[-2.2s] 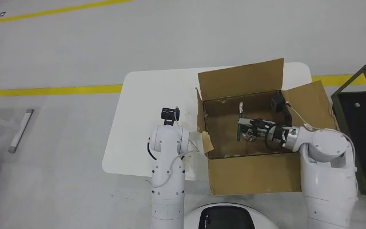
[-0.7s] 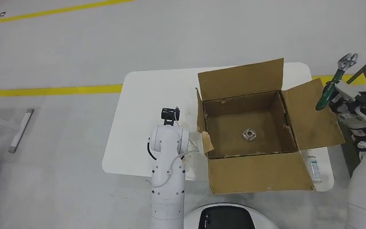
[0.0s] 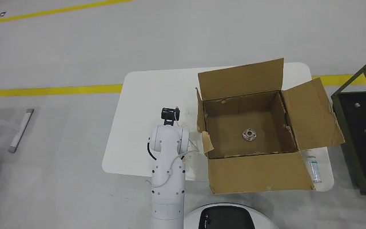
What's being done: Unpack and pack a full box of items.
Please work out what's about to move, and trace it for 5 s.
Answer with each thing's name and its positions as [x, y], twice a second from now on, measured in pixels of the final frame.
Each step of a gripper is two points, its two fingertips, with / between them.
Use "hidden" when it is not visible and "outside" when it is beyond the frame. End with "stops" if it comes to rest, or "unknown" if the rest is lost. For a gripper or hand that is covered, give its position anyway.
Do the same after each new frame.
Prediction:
green-handled adjustable wrench: hidden [362, 135] [348, 146] [333, 157] [332, 159] [327, 159] [323, 160] stops
robot's right gripper: outside [357, 137]/[358, 137] [335, 157]/[337, 156] [328, 159]/[331, 158] [329, 158]/[332, 157] [324, 160]/[327, 159] [321, 162]/[324, 162] [316, 163]/[327, 160] [340, 141]/[347, 141] outside [282, 116]/[282, 116]

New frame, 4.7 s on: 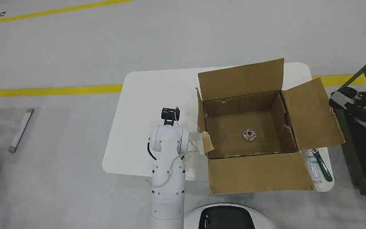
robot's right gripper: [329, 93]/[329, 93] [268, 120]/[268, 120] [266, 119]/[267, 119] [250, 123]/[250, 123] [242, 130]/[254, 122] [242, 135]/[257, 126] [242, 135]/[255, 127] [241, 137]/[253, 129] [242, 136]/[251, 130] [242, 137]/[251, 131] [243, 132]/[247, 129]

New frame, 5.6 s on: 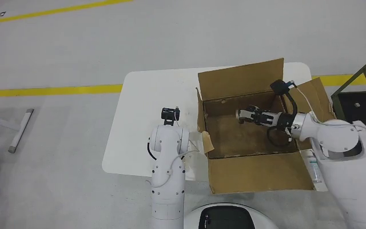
round metal flange: [240, 116] [242, 117] [282, 96] [343, 91] [357, 113] hidden hidden hidden hidden hidden hidden
open cardboard box: [252, 126] [252, 126] [252, 126] [252, 126] [252, 126] [252, 126] [248, 126] [245, 125] stops
robot's right gripper: [239, 113]/[242, 113] [242, 114]/[243, 114] [275, 87]/[277, 88] [359, 85]/[365, 87] [347, 119]/[355, 120] [322, 127]/[329, 127] [312, 128]/[319, 128] [306, 129]/[313, 129] [300, 130]/[317, 129] [323, 104]/[347, 107] [354, 65]/[355, 65]

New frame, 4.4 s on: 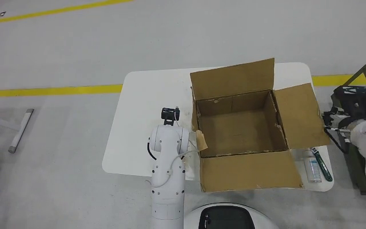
clear plastic water bottle: [180, 151] [180, 151] [180, 151] [180, 151] [180, 151] [180, 151] [180, 151] [178, 151] [177, 152] [175, 151] [170, 146]
robot's left gripper: [155, 139]/[188, 144] [155, 139]/[188, 144] [155, 139]/[188, 144] [155, 139]/[188, 144] [155, 139]/[188, 144] [156, 146]/[188, 147] [156, 153]/[187, 154] [159, 152]/[189, 150] [165, 152]/[181, 149] [160, 153]/[187, 150] [167, 153]/[180, 152]
robot's right gripper: [312, 112]/[332, 114] [363, 68]/outside [317, 74]/[318, 74] [323, 67]/[324, 66] [318, 73]/[318, 73] [317, 75]/[317, 75] [316, 78]/[317, 78] stops

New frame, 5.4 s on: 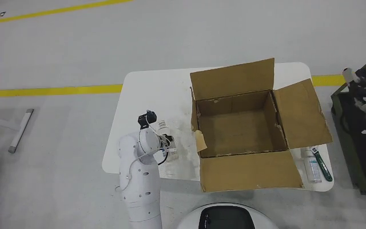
open cardboard box: [243, 125] [243, 125] [243, 125] [237, 126] [229, 127] [221, 128] [215, 130] [212, 131] [210, 131] stops
clear plastic water bottle: [167, 141] [166, 117] [170, 89] [169, 89] [165, 97] [162, 104] [150, 102] [148, 105] [169, 97] [193, 118] [197, 123]
robot's left gripper: [161, 143]/[173, 139] [158, 121]/[171, 117] [161, 87]/[175, 82] [183, 84]/[199, 81] [188, 103]/[202, 100] [156, 106]/[169, 101] [145, 105]/[157, 99] [142, 108]/[154, 102] [162, 98]/[174, 94] [186, 118]/[199, 117] [190, 124]/[203, 122]
robot's right gripper: [342, 70]/[357, 72] [321, 97]/[345, 107] [311, 105]/[322, 110] [292, 112]/[292, 112] [285, 112]/[285, 112] [285, 116]/[285, 116] [282, 121]/[282, 121] [277, 123]/[277, 123] [273, 121]/[273, 121] [272, 121]/[272, 121] [271, 118]/[279, 119]

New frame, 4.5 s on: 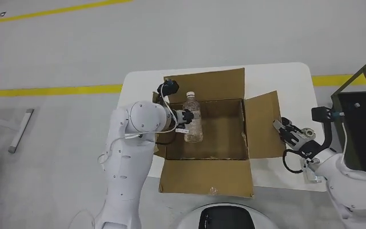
clear plastic water bottle: [193, 118] [197, 123] [198, 125] [193, 132] [191, 137] [192, 138] [192, 139] [188, 139] [185, 139] stops
robot's left gripper: [186, 118]/[199, 117] [190, 124]/[203, 122] [192, 125]/[205, 124] [186, 132]/[199, 131] [185, 136]/[198, 137] [180, 137]/[201, 139] [179, 124]/[211, 128] [180, 120]/[213, 126] [167, 105]/[201, 107] [128, 94]/[163, 88] [142, 101]/[174, 98]
robot's right gripper: [272, 121]/[272, 121] [271, 118]/[279, 119] [295, 98]/[320, 104] [291, 94]/[315, 98] [289, 93]/[313, 98] [292, 94]/[316, 99] [302, 112]/[344, 106] [305, 150]/[346, 135] [303, 152]/[342, 140] [302, 167]/[341, 157] [302, 168]/[341, 157]

